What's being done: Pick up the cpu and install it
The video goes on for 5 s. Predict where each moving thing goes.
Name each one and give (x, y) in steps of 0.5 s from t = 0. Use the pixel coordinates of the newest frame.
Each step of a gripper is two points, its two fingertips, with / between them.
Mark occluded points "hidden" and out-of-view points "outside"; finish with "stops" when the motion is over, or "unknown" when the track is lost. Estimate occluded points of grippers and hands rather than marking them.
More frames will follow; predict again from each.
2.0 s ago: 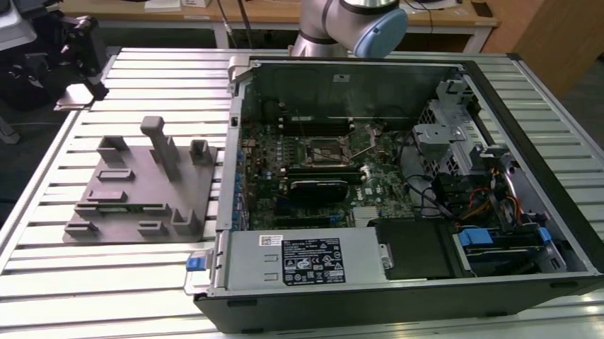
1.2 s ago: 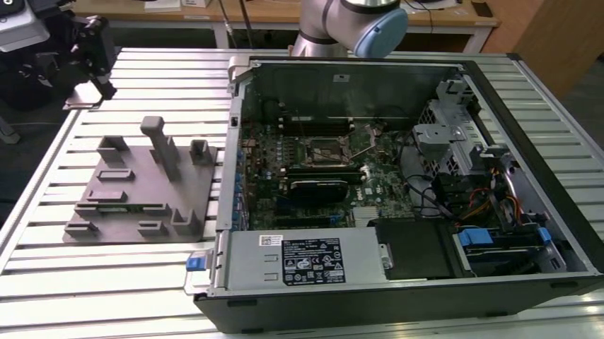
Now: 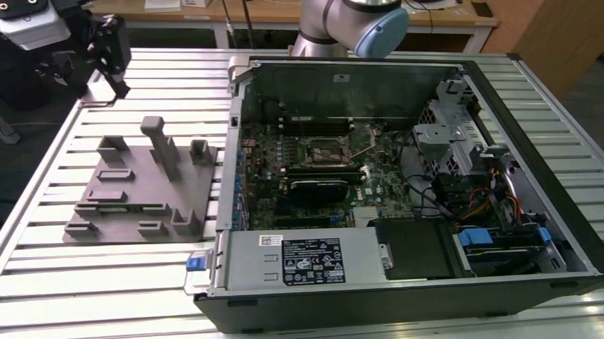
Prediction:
square silver CPU chip: (98, 93) (104, 93) (110, 92) (116, 91) (121, 91) (126, 91) (133, 90) (141, 90) (148, 90) (156, 90) (164, 89)
gripper: (126, 100)/(94, 101) (132, 100)/(99, 100) (138, 99)/(106, 100) (144, 98)/(112, 99) (148, 98)/(117, 99) (153, 97)/(121, 98) (158, 97)/(126, 98) (165, 97)/(133, 98) (173, 96)/(141, 97) (180, 96)/(149, 97) (188, 96)/(157, 97)

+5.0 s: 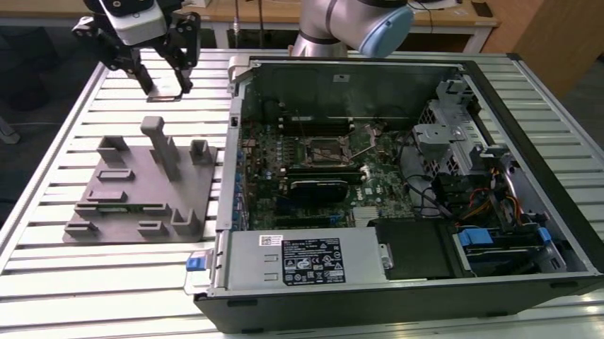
square silver CPU chip: (164, 89) (172, 89) (182, 89) (192, 89) (205, 88) (219, 88) (232, 88) (245, 89) (257, 90) (268, 92) (280, 93)
gripper: (188, 96)/(157, 97) (196, 96)/(165, 97) (204, 96)/(172, 97) (214, 96)/(183, 96) (225, 95)/(194, 96) (238, 96)/(207, 96) (251, 96)/(221, 97) (263, 97)/(233, 98) (274, 99)/(244, 99) (284, 100)/(255, 101) (295, 101)/(266, 102)

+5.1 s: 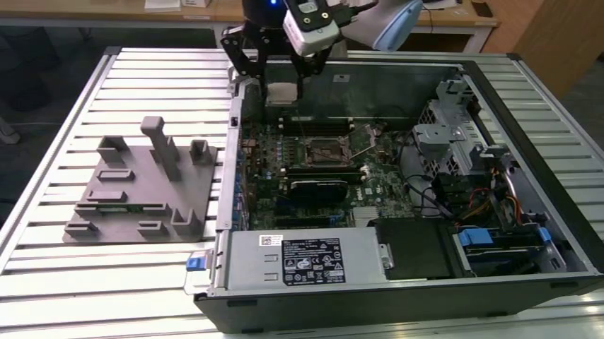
square silver CPU chip: (282, 93) (292, 94) (301, 95) (309, 96) (315, 97) (319, 99) (322, 102) (323, 104) (325, 107) (327, 109) (328, 112)
gripper: (297, 102)/(267, 102) (306, 102)/(277, 102) (315, 103)/(286, 103) (322, 104)/(294, 104) (329, 105)/(300, 105) (332, 108)/(303, 108) (335, 110)/(307, 110) (337, 112)/(309, 112) (339, 114)/(311, 114) (339, 116)/(312, 117) (340, 119)/(313, 119)

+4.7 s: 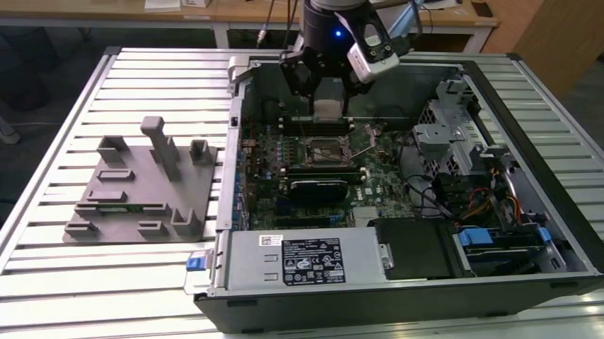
square silver CPU chip: (327, 110) (328, 113) (328, 116) (328, 120) (328, 122) (327, 122) (327, 122) (327, 123) (328, 125) stops
gripper: (340, 117)/(312, 117) (340, 120)/(313, 120) (340, 123)/(313, 123) (339, 126)/(313, 126) (339, 129)/(312, 129) (338, 128)/(312, 128) (337, 128)/(312, 128) (337, 129)/(312, 129) (339, 130)/(314, 130) stops

